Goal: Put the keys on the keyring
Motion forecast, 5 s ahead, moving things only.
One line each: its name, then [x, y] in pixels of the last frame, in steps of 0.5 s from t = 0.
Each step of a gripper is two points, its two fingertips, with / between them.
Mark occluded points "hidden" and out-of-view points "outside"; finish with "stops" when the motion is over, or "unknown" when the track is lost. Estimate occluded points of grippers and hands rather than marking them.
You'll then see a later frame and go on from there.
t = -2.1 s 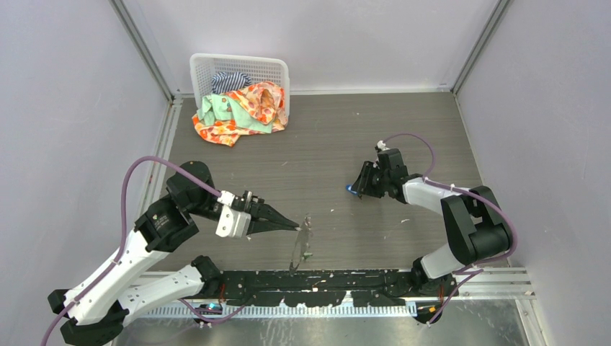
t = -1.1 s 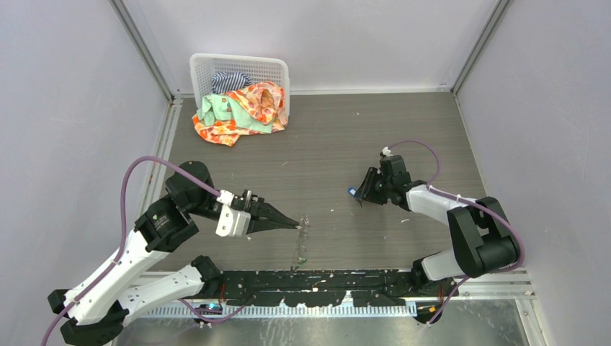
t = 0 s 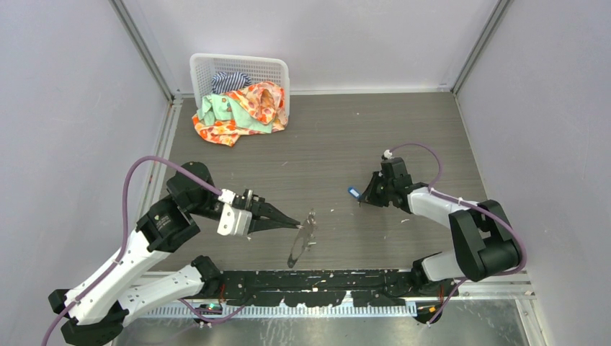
large metal keyring: [302, 239] [301, 240] [309, 223] [316, 206] [309, 226] [310, 215] [309, 215] [306, 221] [307, 223] [304, 230] [306, 222]
key with blue tag: [356, 195] hidden [339, 192] [336, 188] [331, 192] [319, 202] [323, 198] [323, 195] [315, 204] stops
key with green tag: [310, 245] [307, 250] [319, 221] [327, 196] [308, 244] [318, 221] [319, 212] [312, 227] [311, 235] [301, 256] [305, 238]
robot's left gripper: [299, 225]/[299, 226] [302, 223]/[302, 224] [303, 222]/[303, 222] [311, 199]/[311, 199] [310, 199]/[310, 200] [308, 199]/[308, 200] stops
robot's right gripper: [361, 200]/[361, 200] [351, 190]/[351, 190] [354, 192]/[354, 192] [343, 186]/[343, 186] [336, 187]/[336, 187] [321, 200]/[321, 200] [327, 192]/[327, 192] [327, 189]/[327, 189] [316, 202]/[316, 202] stops

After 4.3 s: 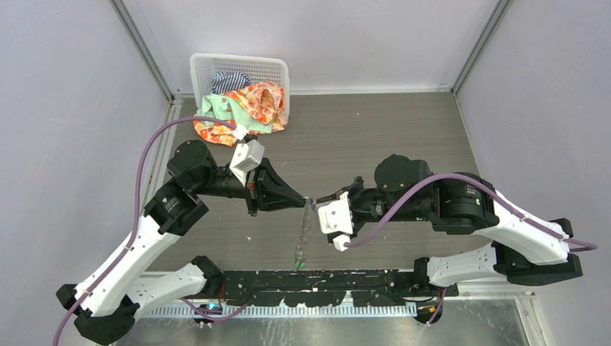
large metal keyring: [304, 233] [305, 225] [307, 217] [308, 216] [308, 223] [306, 226] [305, 226] [305, 232] [305, 239] [306, 235] [305, 232]
key with green tag: [299, 264] [303, 246] [307, 228] [311, 221] [310, 235] [306, 241] [308, 230] [308, 243] [307, 255] [309, 246] [309, 238]
robot's left gripper: [305, 201]/[305, 202] [305, 201]/[305, 202] [305, 201]/[305, 202] [305, 201]/[305, 202] [305, 201]/[305, 202] [304, 204]/[304, 205] [303, 210]/[303, 211] [302, 213]/[302, 214] [303, 216]/[303, 216] [303, 216]/[303, 217] [303, 207]/[303, 208]
robot's right gripper: [316, 202]/[316, 202] [317, 201]/[317, 201] [317, 199]/[317, 199] [316, 198]/[316, 198] [317, 197]/[317, 197] [316, 199]/[316, 199] [309, 202]/[309, 202] [306, 204]/[306, 204] [303, 204]/[303, 204] [298, 206]/[298, 206] [294, 204]/[294, 192]

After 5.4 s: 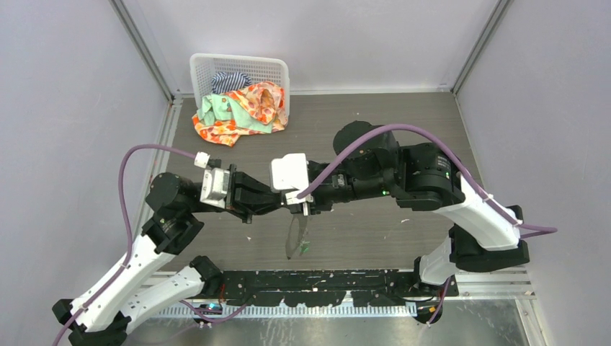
large metal keyring: [297, 230] [289, 233] [286, 223] [271, 232] [264, 240] [267, 234] [268, 230] [265, 238] [262, 246] [262, 243] [263, 240]
key with blue tag: hidden [314, 259] [308, 269] [305, 274] [305, 274] [292, 259] [290, 245] [293, 240] hidden hidden hidden
key with green tag: [304, 248] [291, 253] [287, 223] [271, 247] [261, 254] [276, 248] [278, 241] [271, 252] [266, 267] [267, 258] [267, 249]
robot's left gripper: [296, 197]/[296, 198] [289, 199]/[289, 200] [286, 203]/[286, 204] [275, 209]/[275, 209] [266, 220]/[266, 220] [260, 218]/[260, 219] [260, 214]/[260, 215] [258, 222]/[258, 223] [258, 228]/[258, 228] stops
robot's right gripper: [278, 205]/[277, 191] [277, 212]/[274, 196] [306, 193]/[313, 165] [327, 244]/[339, 224] [310, 265]/[313, 251] [302, 267]/[303, 262] [320, 221]/[320, 221] [299, 233]/[306, 226] [282, 246]/[294, 238] [290, 246]/[299, 240] [293, 242]/[295, 241]

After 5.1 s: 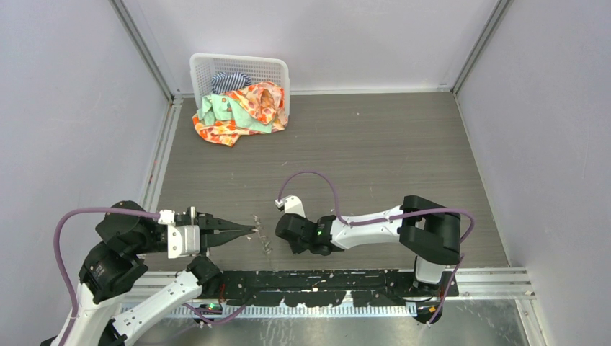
large metal keyring: [263, 240] [266, 243] [261, 243] [264, 243] [265, 248] [270, 245] [270, 244] [271, 243] [276, 245] [276, 241] [292, 245]
key with blue tag: hidden [306, 232] [317, 218] [315, 216] [315, 216] [315, 216] [315, 216] [314, 216] [314, 215] hidden [325, 170]
key with green tag: [267, 248] [275, 247] [265, 250] [273, 247] [276, 261] [273, 257] [268, 257] [268, 254] [284, 254] [280, 252] [304, 264]
robot's left gripper: [257, 227]/[257, 228] [257, 227]/[257, 228] [257, 227]/[257, 228] [258, 226]/[258, 227] [258, 227]/[258, 228] [272, 225]/[272, 226] [271, 226]/[271, 227] [271, 226]/[271, 226] [270, 225]/[270, 226] [270, 227]/[270, 228] [285, 223]/[285, 224]
robot's right gripper: [293, 242]/[295, 241] [309, 227]/[309, 227] [322, 213]/[322, 213] [315, 212]/[317, 207] [309, 181]/[332, 166] [320, 211]/[336, 199] [316, 214]/[326, 204] [317, 214]/[322, 208] [319, 210]/[319, 210] [317, 198]/[317, 198] [331, 171]/[331, 171]

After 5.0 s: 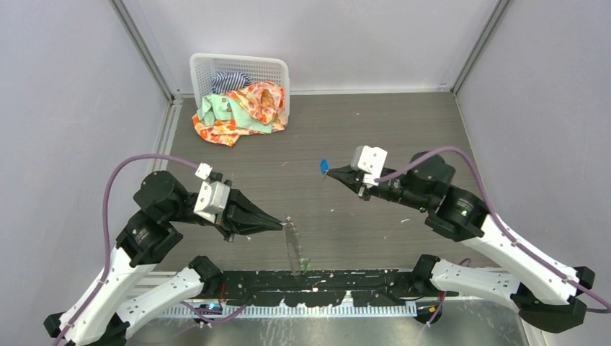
large metal keyring: [292, 246] [290, 238] [305, 225] [316, 219] [312, 216] [308, 213] [313, 219] stops
key with blue tag: [325, 169] [331, 186] [318, 191] [323, 186] [322, 191] [321, 195] stops
key with green tag: [305, 266] [284, 246] [304, 235] [324, 235] [315, 229] [306, 223] [320, 234] [321, 232] [318, 228] [308, 230] [314, 230]
robot's left gripper: [284, 224]/[284, 224] [292, 222]/[292, 223] [303, 206]/[303, 207] [309, 193]/[309, 194] stops
robot's right gripper: [328, 171]/[328, 171] [333, 185]/[333, 185] [320, 186]/[320, 186] [326, 184]/[326, 184] [324, 191]/[324, 191] stops

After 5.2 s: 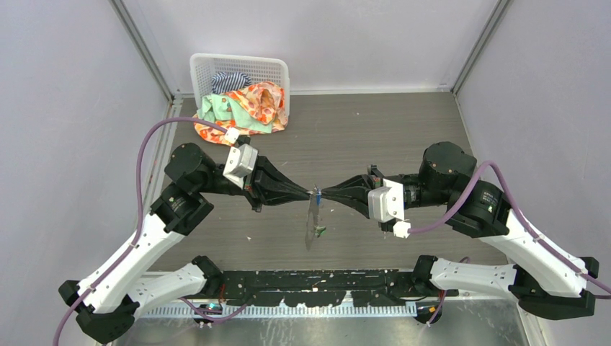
large metal keyring: [313, 219] [309, 222] [310, 224] [311, 227] [308, 229] [307, 231] [311, 232] [306, 229] [300, 229] [297, 231] [290, 227]
key with blue tag: [318, 198] [318, 200] [317, 202] [317, 204] [314, 205] [312, 205] [314, 202] [311, 202] [313, 204] [301, 202] [297, 199]
key with green tag: [320, 229] [313, 229] [317, 233] [320, 237] [313, 239] [310, 241] [316, 239] [310, 236] [306, 238] [302, 239] [294, 236]
robot's left gripper: [309, 194]/[309, 195] [309, 198]/[309, 199] [309, 201]/[309, 201] [308, 203]/[308, 204] [307, 205]/[307, 206] [307, 208]/[307, 209] [308, 204]/[308, 204] [306, 204]/[306, 204] [300, 204]/[300, 204] [292, 203]/[292, 203] [288, 201]/[288, 202]
robot's right gripper: [321, 192]/[321, 192] [319, 194]/[319, 194] [317, 195]/[317, 195] [314, 196]/[314, 196] [309, 197]/[309, 197] [303, 198]/[303, 198] [303, 197]/[302, 195] [302, 200]/[300, 191] [296, 199]/[293, 187] [283, 196]/[280, 184] [278, 195]/[273, 177]

